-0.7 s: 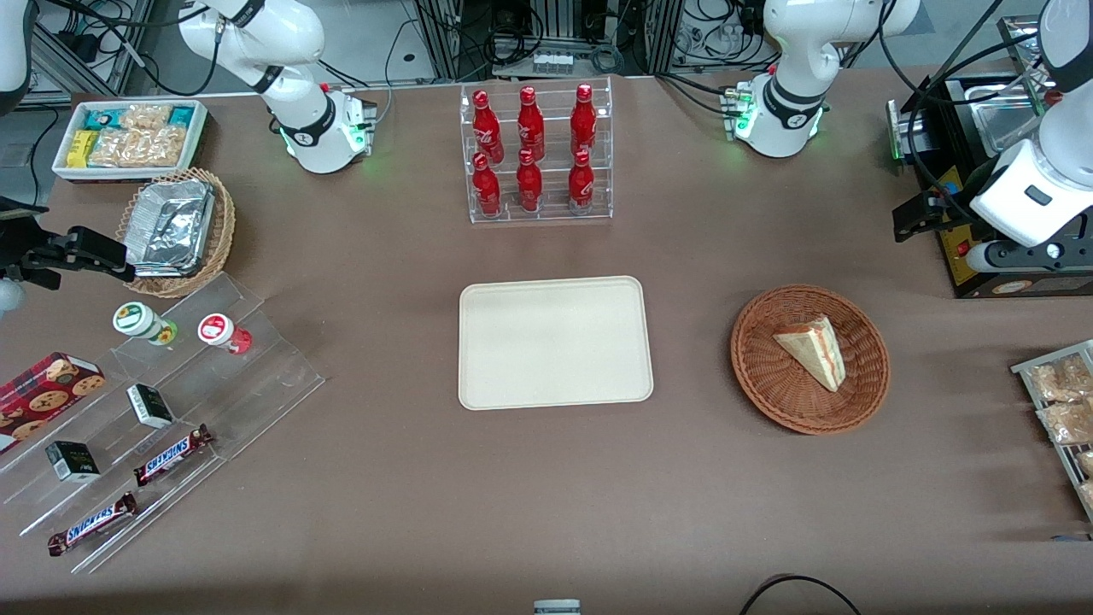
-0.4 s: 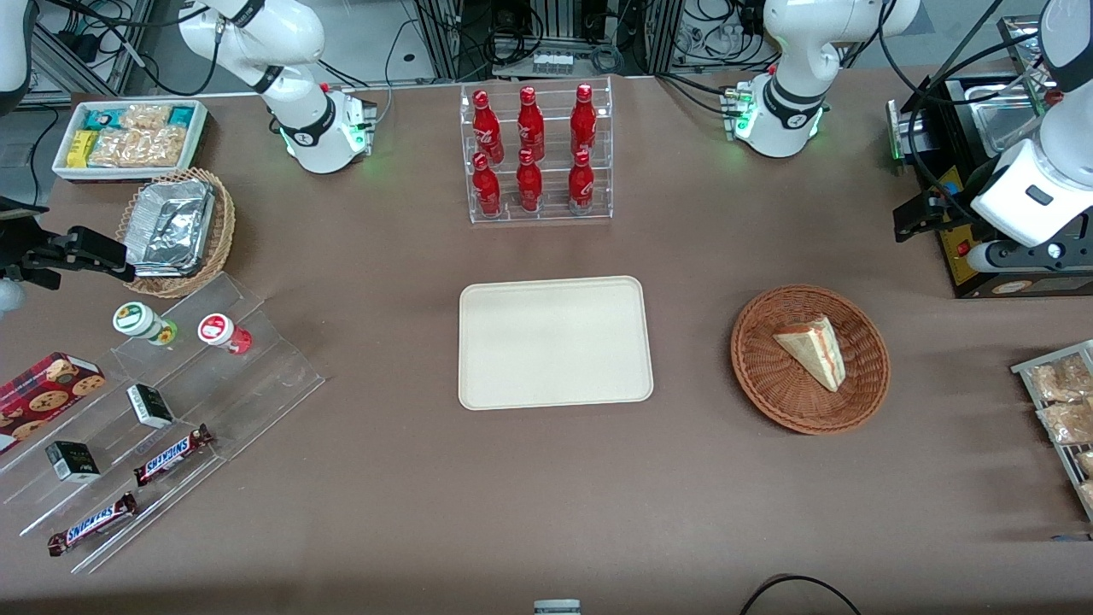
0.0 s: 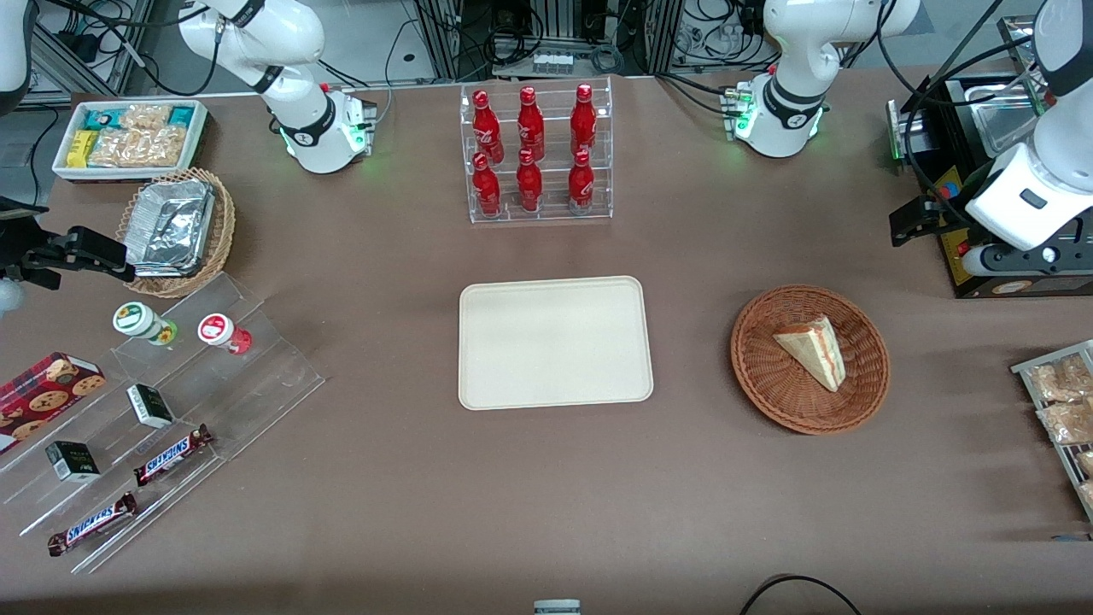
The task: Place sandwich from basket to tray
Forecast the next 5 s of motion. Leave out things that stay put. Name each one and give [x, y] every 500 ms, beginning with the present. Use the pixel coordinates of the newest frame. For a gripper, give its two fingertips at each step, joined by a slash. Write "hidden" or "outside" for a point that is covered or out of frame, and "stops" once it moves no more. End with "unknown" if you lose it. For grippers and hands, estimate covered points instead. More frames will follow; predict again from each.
triangular sandwich: [815, 350] [815, 350] [815, 350] [815, 350] [815, 350] [815, 350] [815, 350] [815, 350] [815, 350] [819, 350] [777, 350]
gripper: [897, 240]/[967, 238] [878, 266]/[943, 264] [856, 290]/[914, 285] [839, 308]/[889, 293] [829, 328]/[868, 300] [820, 343]/[853, 312] [810, 352]/[841, 321] [802, 354]/[832, 324] [802, 347]/[818, 330] [812, 340]/[822, 331] [781, 337]/[789, 332]

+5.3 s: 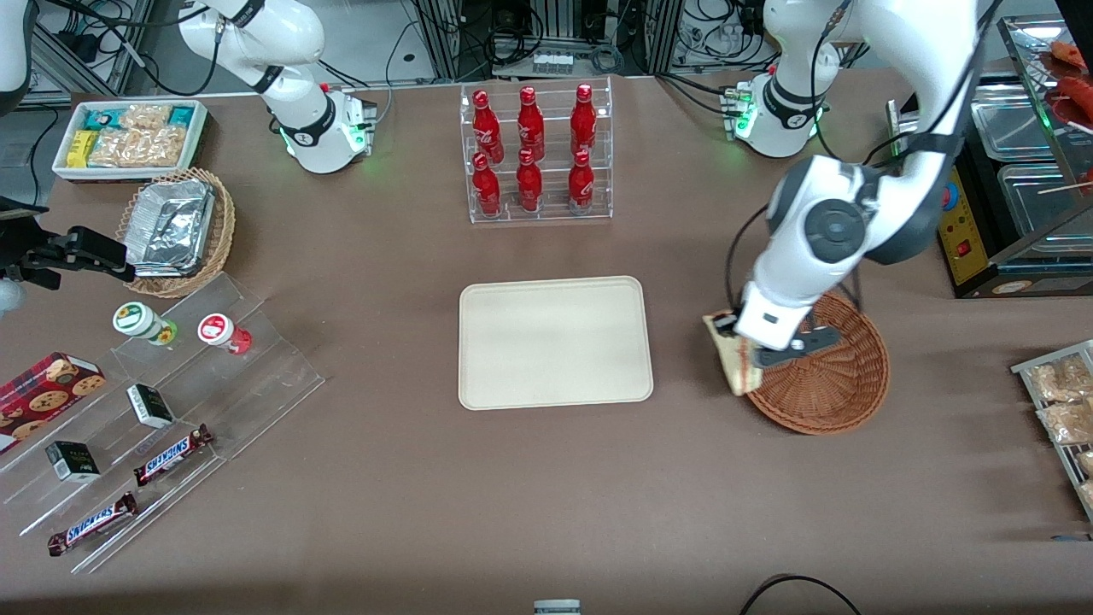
triangular sandwich: [734, 350] [650, 349] [600, 346] [560, 343] [550, 342] stops
gripper: [732, 334]/[742, 330] [648, 327]/[658, 326] [584, 324]/[593, 324] [555, 323]/[564, 322] [547, 325]/[555, 324] [545, 326]/[560, 324] [528, 330]/[572, 324] [530, 331]/[577, 323] [555, 339]/[608, 331] [615, 354]/[670, 340] [680, 358]/[738, 345]

